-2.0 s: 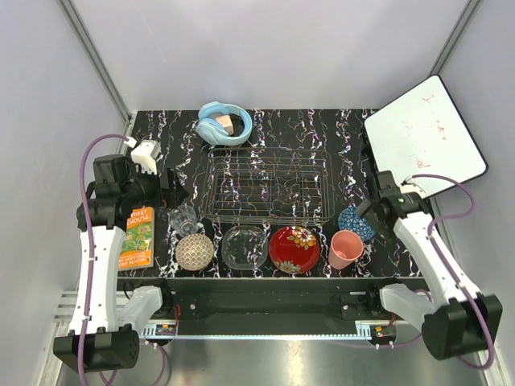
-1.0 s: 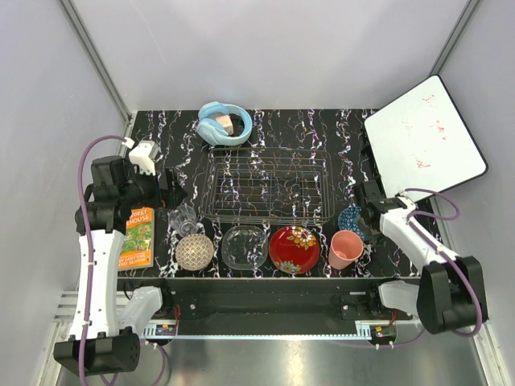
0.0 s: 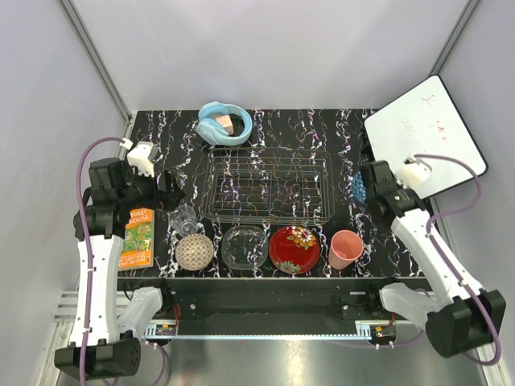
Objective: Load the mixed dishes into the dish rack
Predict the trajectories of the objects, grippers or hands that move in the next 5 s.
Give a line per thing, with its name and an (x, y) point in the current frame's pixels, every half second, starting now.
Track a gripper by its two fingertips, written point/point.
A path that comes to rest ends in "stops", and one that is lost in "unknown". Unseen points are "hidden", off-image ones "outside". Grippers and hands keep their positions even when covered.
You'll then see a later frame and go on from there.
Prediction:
blue patterned bowl: (364, 187) hidden (324, 155) hidden hidden (311, 177) stops
left gripper: (183, 198)/(174, 176) (182, 200)/(173, 178) (181, 202)/(173, 181) (181, 207)/(174, 186) (180, 212)/(176, 191) (174, 248)/(188, 232) (182, 269)/(203, 255) (188, 270)/(210, 258) (198, 271)/(212, 261) (203, 268)/(211, 261) (206, 259)/(211, 253)
right gripper: (365, 194)/(371, 200) (312, 175)/(319, 181) (303, 168)/(310, 170) (299, 173)/(306, 176) (295, 178)/(302, 182) (300, 173)/(310, 182) (316, 177)/(325, 192) (321, 182)/(330, 200) (329, 188)/(339, 207) (335, 190)/(345, 210) (342, 193)/(352, 212)

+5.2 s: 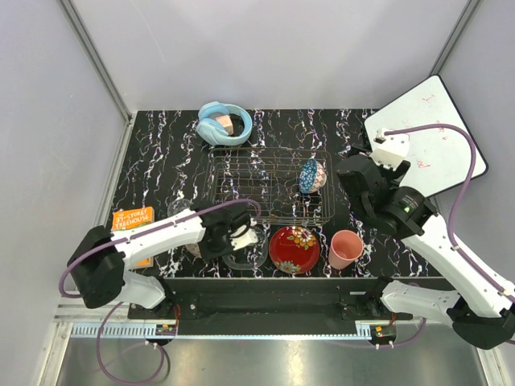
brown patterned bowl: (201, 243) (263, 183) (304, 184) (321, 186) (320, 194) (313, 206) stops
left gripper: (207, 255)/(212, 250) (254, 199)/(256, 194) (308, 186)/(308, 181) (328, 182)/(329, 177) (327, 188)/(328, 184) (321, 200)/(322, 196) (315, 201)/(324, 194) (304, 195)/(320, 185) (256, 183)/(271, 176) (211, 190)/(226, 184) (207, 204)/(221, 197)
right gripper: (345, 194)/(355, 213) (337, 193)/(347, 213) (349, 205)/(360, 226) (346, 206)/(357, 227) (349, 208)/(360, 229) (354, 211)/(365, 231) (354, 212)/(365, 232) (349, 210)/(361, 231) (340, 197)/(353, 217) (335, 197)/(348, 210) (332, 194)/(344, 204)

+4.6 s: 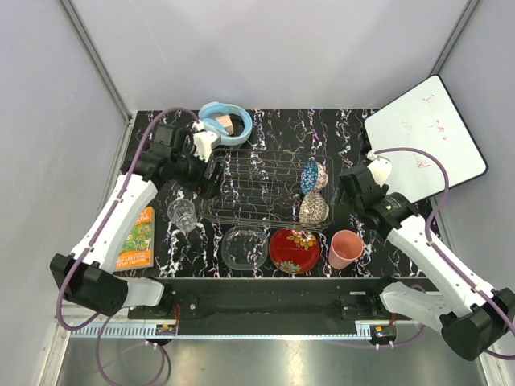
pink cup: (345, 249) (345, 249) (345, 249) (345, 249) (345, 249) (345, 249) (345, 249) (348, 246) (354, 243) (358, 239) (357, 239)
left gripper: (206, 199)/(220, 191) (207, 206)/(221, 199) (208, 209)/(222, 203) (210, 211)/(225, 205) (212, 209)/(227, 205) (210, 204)/(225, 200) (206, 206)/(221, 201) (203, 208)/(219, 203) stops
right gripper: (333, 200)/(347, 211) (332, 193)/(343, 202) (330, 182)/(340, 190) (326, 167)/(335, 174) (328, 157)/(339, 164) (323, 170)/(338, 179) (288, 231)/(304, 240) (294, 251)/(304, 265) (303, 250)/(308, 270) (301, 245)/(305, 267) (300, 243)/(304, 261)

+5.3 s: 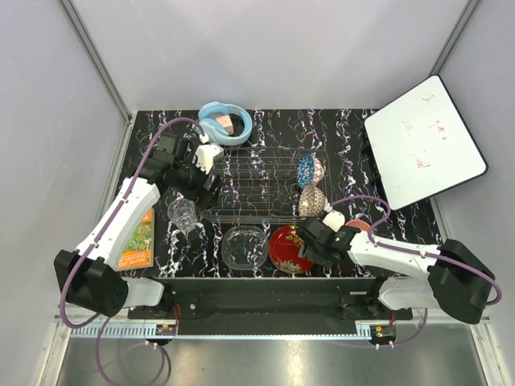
red floral plate: (293, 249) (283, 247) (282, 248) (281, 248) (277, 248) (273, 250) (274, 255) (279, 258) stops
clear glass plate: (245, 247) (234, 248) (234, 248) (234, 248) (233, 248) (230, 248) stops
left gripper: (202, 209)/(217, 204) (202, 209)/(217, 204) (202, 208)/(217, 203) (211, 204)/(229, 200) (229, 202)/(248, 204) (230, 214)/(249, 218) (226, 237)/(245, 237) (245, 252)/(266, 245) (251, 264)/(277, 253) (254, 264)/(280, 252) (259, 258)/(282, 246)
right gripper: (299, 241)/(303, 258) (301, 240)/(307, 255) (304, 244)/(308, 255) (302, 246)/(305, 254) (295, 244)/(299, 251) (289, 242)/(292, 249) (288, 244)/(293, 251) (293, 249)/(298, 255) (302, 250)/(306, 257) stops

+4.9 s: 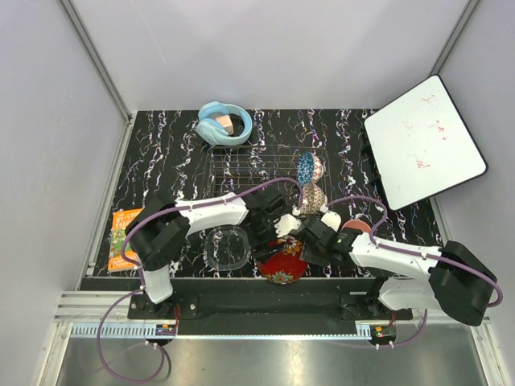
blue patterned bowl: (310, 169) (309, 167) (309, 165) (309, 164) (308, 160) (308, 160) (308, 160) (308, 160) hidden hidden (308, 158)
red floral plate: (282, 259) (282, 263) (281, 266) (279, 266) (278, 268) (272, 274) (264, 279) (257, 272) hidden hidden hidden
left gripper: (258, 261)/(283, 248) (260, 251)/(279, 241) (260, 252)/(283, 238) (259, 261)/(294, 239) (251, 244)/(272, 237) (250, 247)/(269, 238) (262, 252)/(280, 243) (240, 183)/(258, 188) (219, 183)/(235, 184) (198, 183)/(213, 179) (199, 186)/(214, 184)
right gripper: (300, 252)/(304, 259) (304, 256)/(307, 263) (303, 258)/(307, 263) (299, 257)/(304, 261) (296, 257)/(301, 262) (291, 262)/(296, 266) (283, 265)/(288, 268) (277, 253)/(282, 257) (283, 214)/(288, 216) (290, 175)/(295, 177) (285, 175)/(290, 177)

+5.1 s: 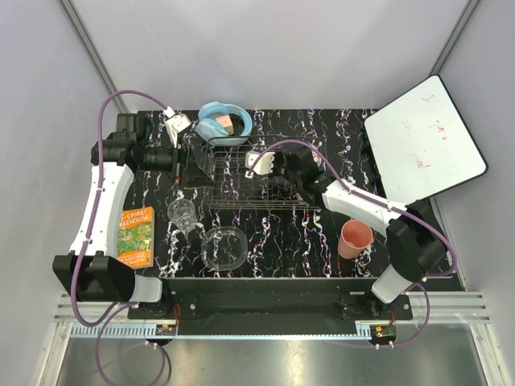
clear glass plate: (224, 249) (224, 249) (224, 249) (224, 249) (224, 249) (224, 249) (224, 249) (223, 249) (222, 250) (223, 257) (237, 245)
left gripper: (199, 187)/(214, 184) (199, 186)/(214, 183) (198, 186)/(214, 184) (196, 193)/(212, 189) (189, 214)/(206, 210) (186, 223)/(204, 218) stops
right gripper: (285, 175)/(290, 177) (286, 178)/(292, 180) (283, 181)/(294, 185) (269, 196)/(280, 204) (258, 224)/(267, 242) (247, 236)/(256, 259) (240, 235)/(249, 260) (237, 236)/(245, 256) (236, 239)/(241, 250) (240, 241)/(244, 246) (256, 231)/(260, 236)

